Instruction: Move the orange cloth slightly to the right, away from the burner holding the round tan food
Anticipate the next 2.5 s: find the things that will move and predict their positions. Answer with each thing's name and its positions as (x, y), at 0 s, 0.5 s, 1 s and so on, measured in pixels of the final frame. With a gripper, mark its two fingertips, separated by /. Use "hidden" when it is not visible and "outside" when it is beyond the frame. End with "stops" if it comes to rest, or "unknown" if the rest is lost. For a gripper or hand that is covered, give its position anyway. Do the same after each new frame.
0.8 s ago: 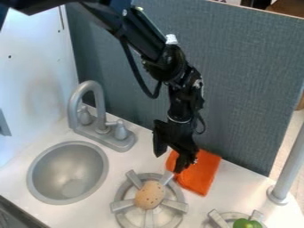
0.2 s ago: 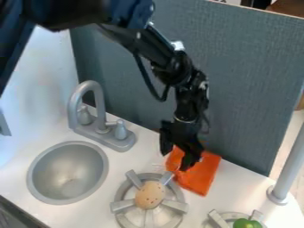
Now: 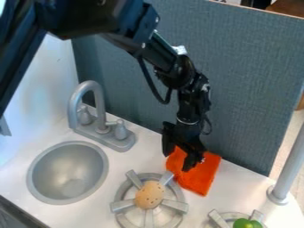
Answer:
orange cloth: (194, 168) (194, 168) (199, 171) (213, 178) (228, 185) (221, 184)
black robot gripper: (167, 156)/(185, 171) (167, 160)/(186, 174) (173, 165)/(192, 178) (188, 172)/(206, 185) (202, 177)/(221, 192) (197, 164)/(218, 180)

